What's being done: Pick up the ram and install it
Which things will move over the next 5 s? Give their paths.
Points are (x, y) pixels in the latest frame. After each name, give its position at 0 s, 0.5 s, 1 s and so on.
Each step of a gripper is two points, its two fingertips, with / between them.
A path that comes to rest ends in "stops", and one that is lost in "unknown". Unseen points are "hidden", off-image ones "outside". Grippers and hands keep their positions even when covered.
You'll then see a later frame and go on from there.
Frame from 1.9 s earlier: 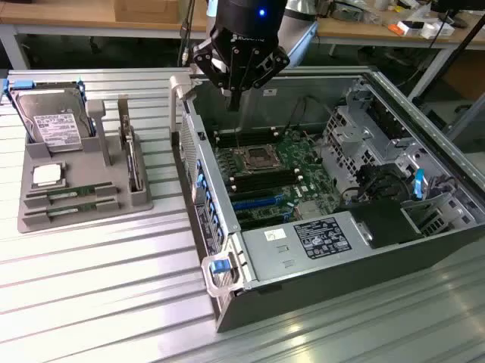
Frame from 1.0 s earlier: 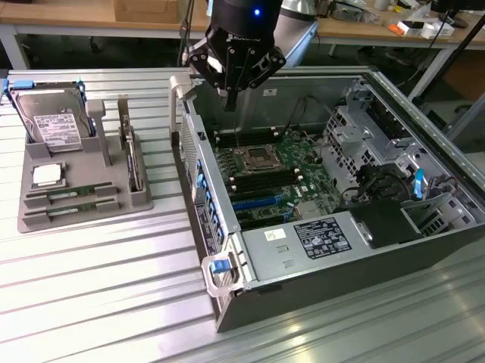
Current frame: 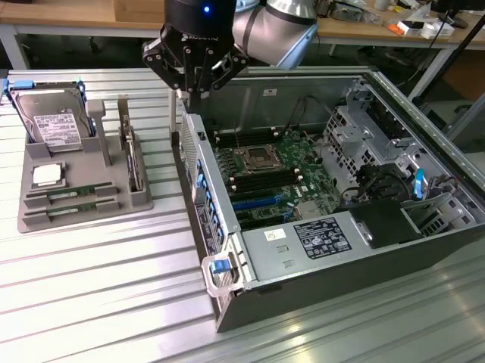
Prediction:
gripper: (197, 110)/(197, 110) (171, 112)/(171, 112) (139, 114)/(139, 114) (114, 116)/(114, 116) (74, 119)/(74, 119) (58, 120)/(58, 120) stops

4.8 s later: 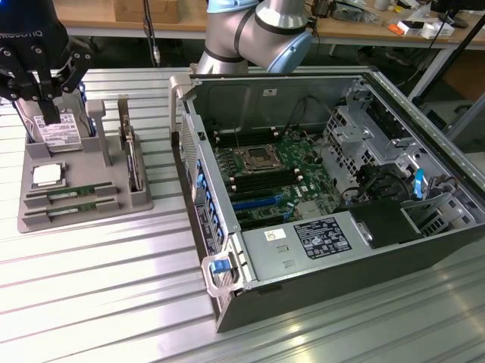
gripper: (56, 119)/(56, 119) (55, 119)/(54, 119) (53, 119)/(53, 119) (52, 120)/(52, 120) (51, 120)/(51, 120) (50, 121)/(50, 121) (50, 121)/(49, 121) (49, 122)/(49, 122) (48, 124)/(48, 124) stops

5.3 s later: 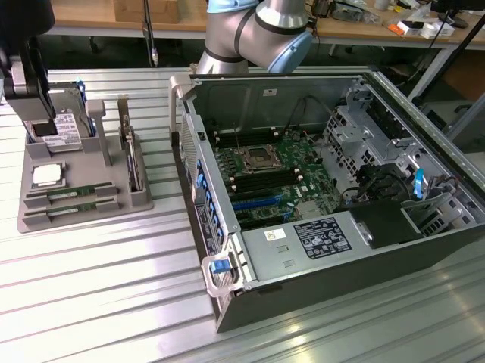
gripper: (46, 119)/(48, 132) (46, 125)/(48, 139) (46, 136)/(47, 150) (45, 145)/(47, 159) (45, 152)/(47, 166) (47, 157)/(48, 171) (56, 165)/(58, 178) (59, 169)/(61, 183) (62, 175)/(64, 188) (64, 179)/(66, 193) (67, 189)/(69, 203)

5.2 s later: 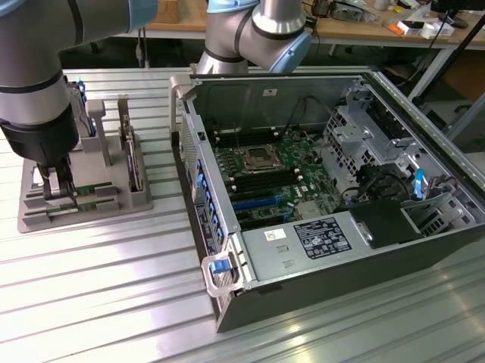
green RAM stick: (71, 209) (71, 209) (71, 209) (71, 209) (71, 208) (71, 206) (67, 197) (62, 183) (57, 170) (51, 156) (46, 141)
gripper: (68, 192)/(69, 205) (70, 196)/(72, 209) (73, 200)/(75, 213) (74, 198)/(76, 210) (74, 200)/(76, 208) (75, 203)/(75, 205) (73, 198)/(73, 200) (69, 190)/(69, 192) (60, 169)/(60, 171) (52, 150)/(52, 152) (43, 130)/(43, 132)

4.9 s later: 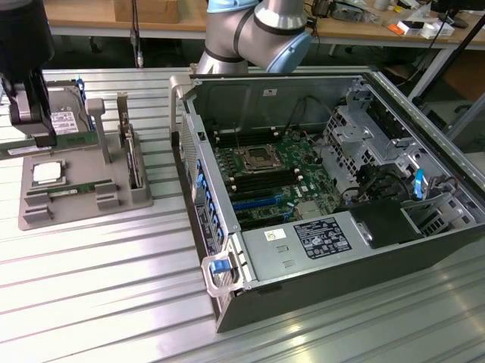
green RAM stick: (47, 144) (41, 128) (36, 112) (56, 108) (83, 108) (133, 106) (170, 104) (198, 103) (212, 102) (238, 101) (267, 100)
gripper: (45, 135)/(45, 136) (34, 111)/(35, 113) (32, 105)/(32, 107) (57, 104)/(57, 106) (93, 103)/(93, 104) (137, 101)/(138, 102) (174, 99)/(175, 100) (201, 98)/(202, 99) (218, 97)/(218, 99) (244, 96)/(245, 98) (271, 95)/(271, 97)

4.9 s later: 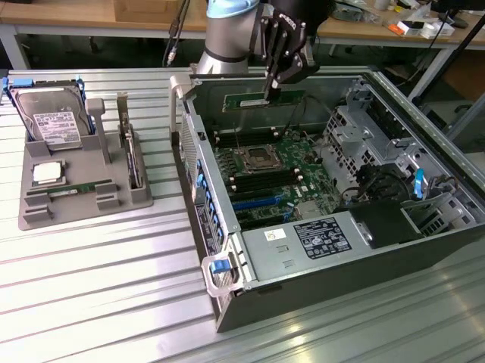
green RAM stick: (264, 101) (282, 99) (296, 99) (309, 98) (309, 98) (307, 102) (305, 109) (303, 114) (300, 118) (298, 121) (294, 128)
gripper: (266, 95)/(267, 97) (286, 95)/(287, 96) (311, 94)/(312, 95) (312, 93)/(313, 95) (312, 93)/(313, 95) (312, 94)/(313, 95) (308, 104)/(309, 105) (305, 110)/(306, 111) (303, 113)/(304, 115) (302, 116)/(303, 117) (297, 124)/(298, 125)

